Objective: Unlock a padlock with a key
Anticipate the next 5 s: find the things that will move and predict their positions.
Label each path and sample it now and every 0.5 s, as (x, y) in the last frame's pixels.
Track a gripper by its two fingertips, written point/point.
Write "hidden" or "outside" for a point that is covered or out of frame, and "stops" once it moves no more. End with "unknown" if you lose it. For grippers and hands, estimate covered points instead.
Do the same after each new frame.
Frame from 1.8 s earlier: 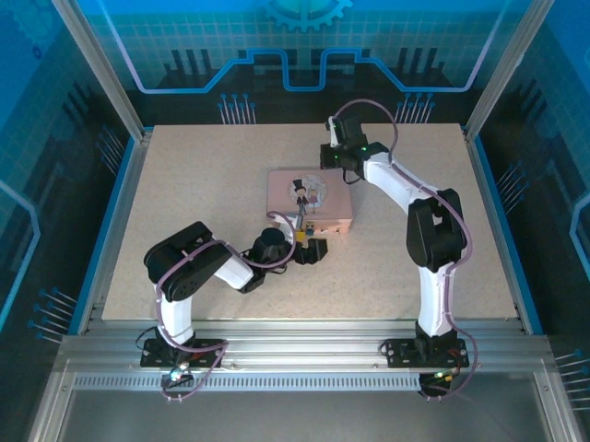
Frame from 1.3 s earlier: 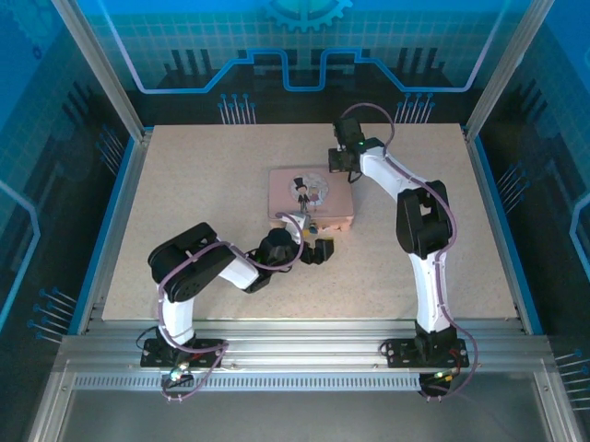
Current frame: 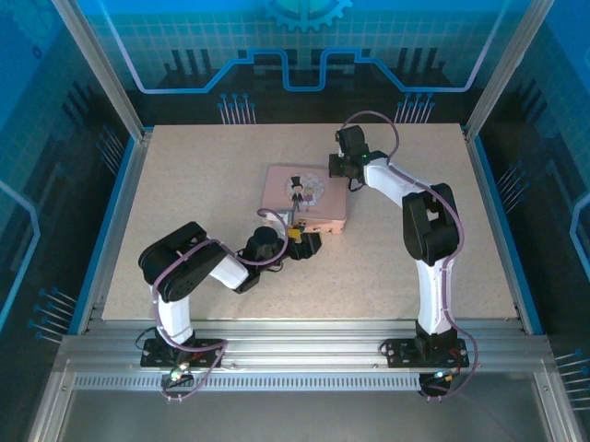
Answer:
robot's left gripper: (297, 227)/(319, 231) (288, 227)/(311, 231) (289, 225)/(314, 229) (293, 224)/(318, 229) (297, 224)/(316, 227) (303, 226)/(316, 228) (308, 228)/(320, 230) (309, 228)/(322, 230) (311, 229)/(320, 230) (309, 229)/(315, 230) (303, 230)/(311, 231)

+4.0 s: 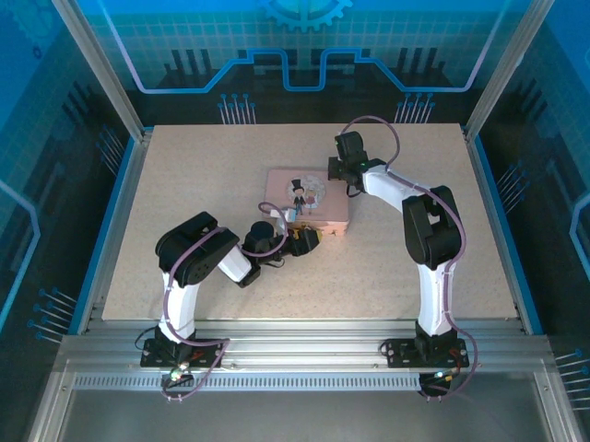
pink box with cartoon lid: (307, 201) (304, 202) (301, 203) (298, 204) (295, 205) (296, 209) (301, 207) (306, 200) (312, 193) stops
small padlock: (306, 228) (302, 229) (299, 230) (295, 231) (293, 233) (297, 239) (301, 235) (310, 227) (321, 219) stops
small silver key: hidden hidden hidden hidden hidden hidden hidden hidden (348, 211) (344, 229) (328, 236)
robot's left gripper: (310, 229)/(321, 230) (310, 229)/(316, 230) (304, 230)/(312, 231) (300, 230)/(305, 231) (295, 232)/(298, 232) (296, 240)/(298, 240) (299, 239)/(301, 238) (308, 229)/(310, 228) (317, 219)/(319, 218) (319, 214)/(322, 213) (319, 214)/(322, 213)
robot's right gripper: (341, 165)/(342, 165) (340, 167)/(341, 167) (338, 168)/(339, 168) (336, 169)/(337, 169) (335, 171)/(335, 171) (334, 175)/(334, 175) (345, 171)/(345, 171) (348, 189)/(349, 189) (355, 206)/(355, 206) (352, 226)/(352, 226) (335, 233)/(336, 234)

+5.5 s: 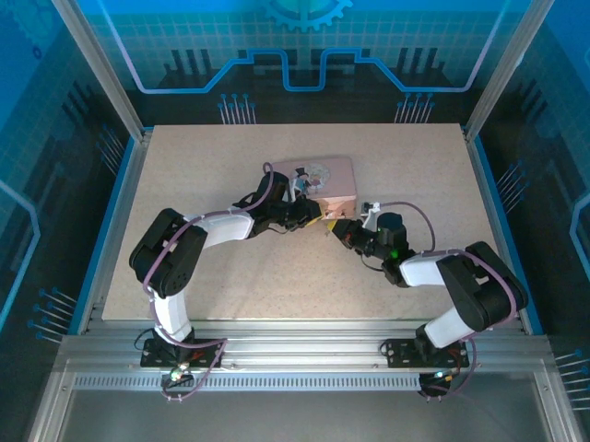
pink box with cartoon lid: (313, 190) (313, 190) (313, 189) (313, 188) (313, 188) (311, 185) (307, 182) (307, 181) (305, 180) (305, 182) (310, 191)
small silver key: (326, 224) (326, 220) (325, 219) (325, 219) (325, 218) (324, 216) (323, 213) (321, 211) (320, 210) (320, 211) (326, 221)
robot's right gripper: (332, 223)/(333, 223) (332, 220)/(332, 221) (331, 219)/(331, 219) (332, 219)/(332, 219) (332, 218)/(332, 218) (329, 216)/(330, 216) (327, 212)/(327, 213) (326, 209)/(326, 210) (325, 209)/(325, 209) (324, 209)/(323, 212) (332, 225)/(333, 230)

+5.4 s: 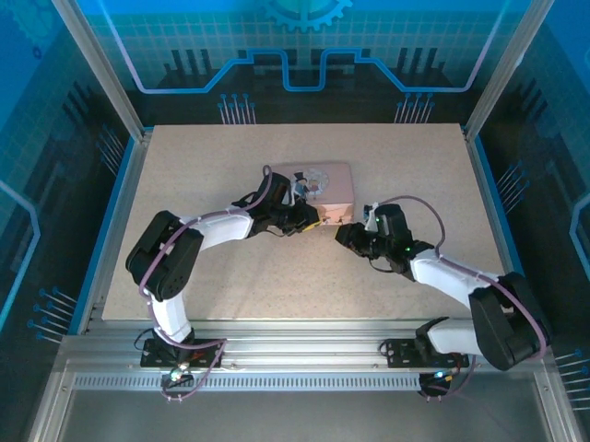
small padlock: (322, 219) (322, 219) hidden hidden hidden (316, 223) (313, 225) (310, 228) stops
robot's left gripper: (317, 219)/(319, 218) (318, 219)/(320, 217) (319, 219)/(321, 217) (318, 218)/(321, 217) (317, 218)/(319, 216) (312, 226)/(316, 223) (305, 233)/(314, 229) (301, 233)/(306, 230) (305, 231)/(306, 230) stops
robot's right gripper: (338, 232)/(344, 237) (327, 234)/(340, 232) (320, 228)/(334, 224) (316, 225)/(328, 221) (321, 223)/(322, 223) (318, 231)/(318, 230) (316, 239)/(316, 239) (314, 240)/(314, 240) (313, 240)/(314, 240) (313, 237)/(324, 233) (314, 244)/(326, 239)

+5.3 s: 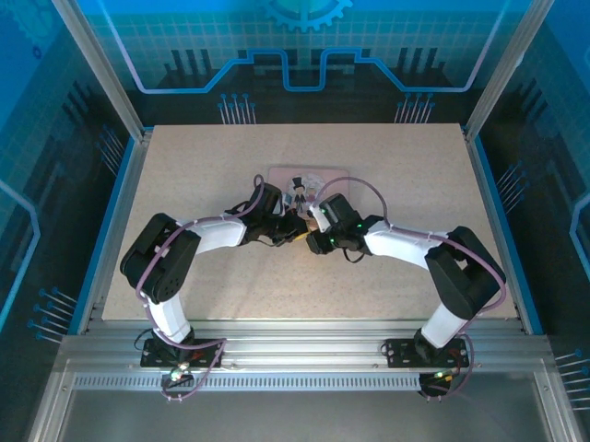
robot's left gripper: (306, 229)/(307, 229) (305, 228)/(306, 228) (301, 231)/(308, 227) (291, 232)/(299, 227) (304, 227)/(306, 226) (306, 226)/(306, 225) (306, 226)/(306, 225) (305, 225)/(305, 225) (305, 225)/(305, 225) (305, 225)/(305, 225) (292, 231)/(300, 226)

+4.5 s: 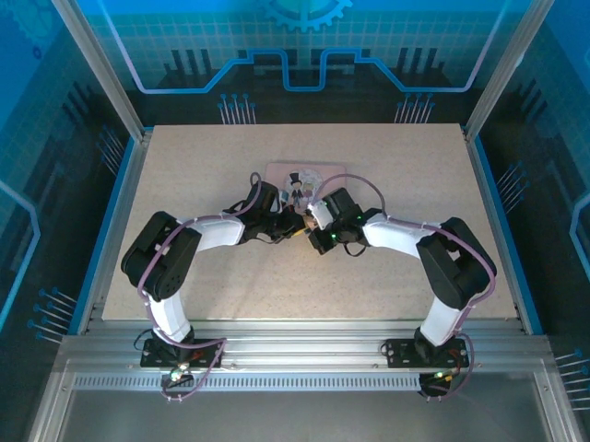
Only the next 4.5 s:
pink box with cartoon lid: (305, 193) (305, 193) (305, 193) (305, 192) (304, 192) (304, 192) (304, 189) (303, 186) (301, 185) (296, 179)
robot's left gripper: (305, 225)/(305, 225) (294, 231)/(302, 226) (287, 232)/(297, 225) (270, 244)/(292, 230) (264, 252)/(286, 238) (263, 252)/(285, 239) (261, 256)/(284, 243) stops
robot's right gripper: (314, 238)/(314, 238) (312, 242)/(312, 241) (314, 239)/(315, 239) (315, 235)/(315, 234) (318, 236)/(318, 235) (319, 233)/(319, 233) (325, 228)/(325, 227) (321, 218)/(321, 217) (313, 220)/(313, 219) (305, 211)/(305, 210)

